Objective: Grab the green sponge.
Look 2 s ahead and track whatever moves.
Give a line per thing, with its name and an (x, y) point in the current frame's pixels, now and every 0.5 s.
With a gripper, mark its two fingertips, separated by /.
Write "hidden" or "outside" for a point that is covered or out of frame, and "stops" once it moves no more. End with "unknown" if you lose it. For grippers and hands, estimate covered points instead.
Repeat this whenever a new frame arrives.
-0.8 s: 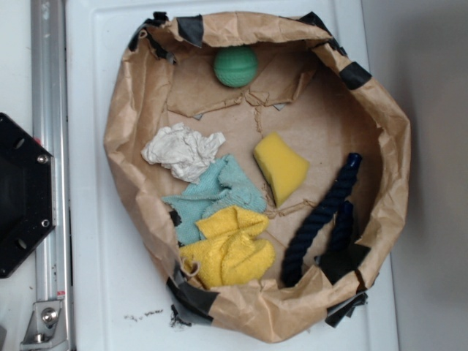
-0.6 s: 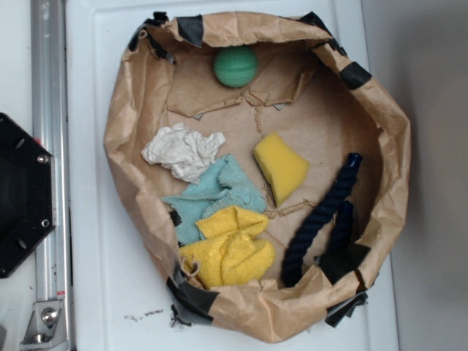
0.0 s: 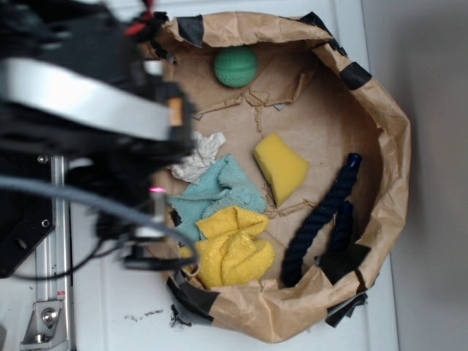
yellow sponge: (281, 167) (282, 164) (287, 149) (293, 135) (298, 121)
black robot gripper: (162, 116)/(158, 183) (279, 120)/(262, 173) (282, 115)/(269, 160) (286, 109)/(276, 147) (290, 104)/(284, 135)

